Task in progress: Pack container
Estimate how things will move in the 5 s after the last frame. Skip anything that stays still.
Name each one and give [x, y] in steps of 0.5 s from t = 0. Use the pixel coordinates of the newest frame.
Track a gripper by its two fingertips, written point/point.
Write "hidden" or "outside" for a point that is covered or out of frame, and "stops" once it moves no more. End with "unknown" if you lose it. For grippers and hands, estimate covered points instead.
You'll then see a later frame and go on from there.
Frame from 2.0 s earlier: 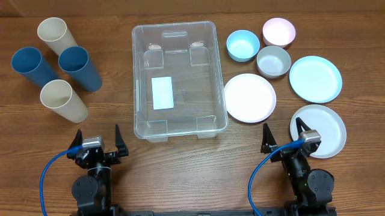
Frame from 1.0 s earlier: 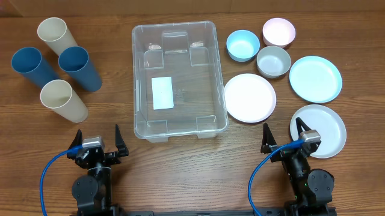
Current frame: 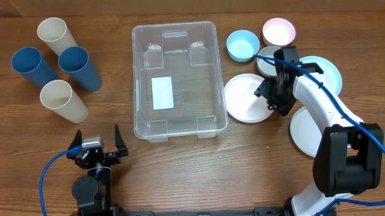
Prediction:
pale pink plate: [250, 98] [249, 97] [254, 86] [248, 57] [183, 87] [183, 98] stops
light blue plate: [315, 79] [315, 79] [315, 79] [315, 79] [315, 79] [315, 79] [315, 79] [315, 79] [316, 80] [303, 84] [220, 84]
grey plate: [318, 131] [318, 131] [318, 131] [318, 131] [318, 131] [318, 131] [318, 131] [318, 131] [317, 135] [317, 139] [317, 139]
robot's right gripper: [259, 100]/[276, 112] [267, 119]/[267, 119] [284, 101]/[284, 101] [270, 60]/[270, 60] [204, 95]/[204, 95] [200, 105]/[210, 105] [233, 60]/[247, 62] [329, 94]/[340, 104] [323, 108]/[327, 111] [354, 95]/[354, 95] [246, 56]/[246, 57]

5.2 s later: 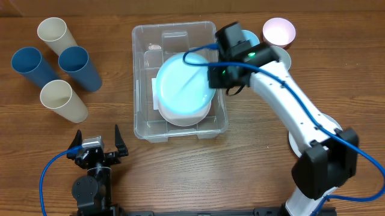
light blue plate: [186, 83] [182, 101] [183, 101] [185, 100] [185, 100] [185, 100] [185, 100] [185, 100] [185, 100] hidden hidden
grey plate: [317, 139] [317, 139] [317, 139] [317, 139] [318, 139] [319, 140] [325, 126] [287, 82] [216, 73] [186, 93] [185, 100]
robot's right gripper: [214, 82]/[214, 82] [200, 100]/[207, 100] [186, 99]/[192, 96] [261, 74]/[273, 76] [289, 108]/[301, 114] [286, 130]/[294, 136] [297, 131]/[297, 131] [285, 49]/[285, 49] [183, 80]/[183, 80] [167, 107]/[167, 107] [175, 111]/[182, 105]

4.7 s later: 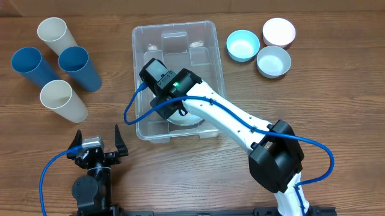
grey bowl: [274, 62] [274, 62] [274, 62] [274, 62] [274, 62] [274, 62] [274, 62] [274, 62] [277, 67] [270, 35] [200, 38]
robot's right gripper: [164, 108]/[170, 102] [206, 104]/[215, 101] [221, 118]/[228, 116] [238, 66]/[245, 65] [236, 98]/[242, 98] [231, 108]/[237, 107] [229, 95]/[237, 95] [286, 67]/[297, 74] [287, 84]/[289, 85] [298, 57]/[298, 57] [202, 37]/[202, 37]

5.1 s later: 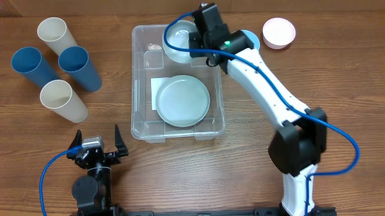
grey bowl: [183, 41] [188, 54] [193, 61] stops
light blue bowl: [243, 46] [243, 46] [243, 46] [243, 46] [241, 47] [249, 22] [201, 39] [192, 55] [193, 59] stops
pink bowl: [279, 33] [279, 33] [279, 33] [279, 33] [279, 33] [279, 33] [279, 33] [279, 33] [279, 33] [277, 37] [273, 44]
robot's right gripper: [201, 44]/[201, 44] [206, 55]/[206, 55] [202, 58]/[208, 56] [250, 20]/[262, 23] [251, 58]/[257, 61] [264, 51]/[264, 51] [208, 41]/[208, 41] [200, 53]/[212, 52] [295, 30]/[305, 36] [283, 47]/[291, 52] [287, 58]/[287, 58]

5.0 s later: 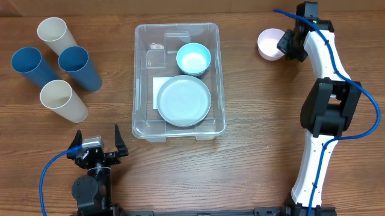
pink bowl: [273, 44] [241, 13] [191, 48] [193, 58] stops
dark blue cup: [80, 68] [80, 68] [80, 68] [80, 68] [80, 68] [80, 68] [80, 68] [80, 68] [79, 59] [83, 51] [109, 48]
robot's left gripper: [82, 131]/[115, 125] [82, 131]/[115, 125] [82, 131]/[115, 125] [82, 131]/[115, 125] [82, 130]/[115, 125] [67, 116]/[102, 108] [57, 61]/[92, 51] [85, 55]/[100, 53] [94, 59]/[97, 59] [86, 24]/[86, 24] [168, 31]/[168, 31]
robot's right gripper: [287, 58]/[287, 58] [259, 19]/[259, 19] [208, 50]/[210, 50] [211, 29]/[234, 30] [333, 10]/[361, 31] stops

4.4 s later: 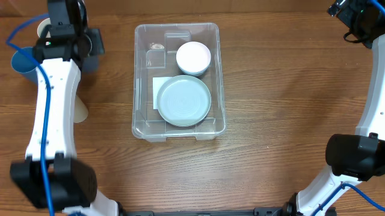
dark blue cup: [78, 52] [104, 49] [129, 46] [149, 43] stops
dark blue cup: [35, 68] [35, 68] [35, 68] [35, 68] [35, 68] [36, 68] [35, 67] [82, 28] [133, 14] [146, 27] [147, 37]
robot's left gripper: [88, 39]/[88, 39] [159, 21]/[159, 21] [159, 42]/[159, 42] [145, 21]/[165, 21] [64, 32]/[100, 24] [19, 65]/[51, 54] [48, 63]/[48, 63] [16, 14]/[17, 14] [151, 12]/[151, 12] [134, 15]/[153, 19] [96, 50]/[129, 49]

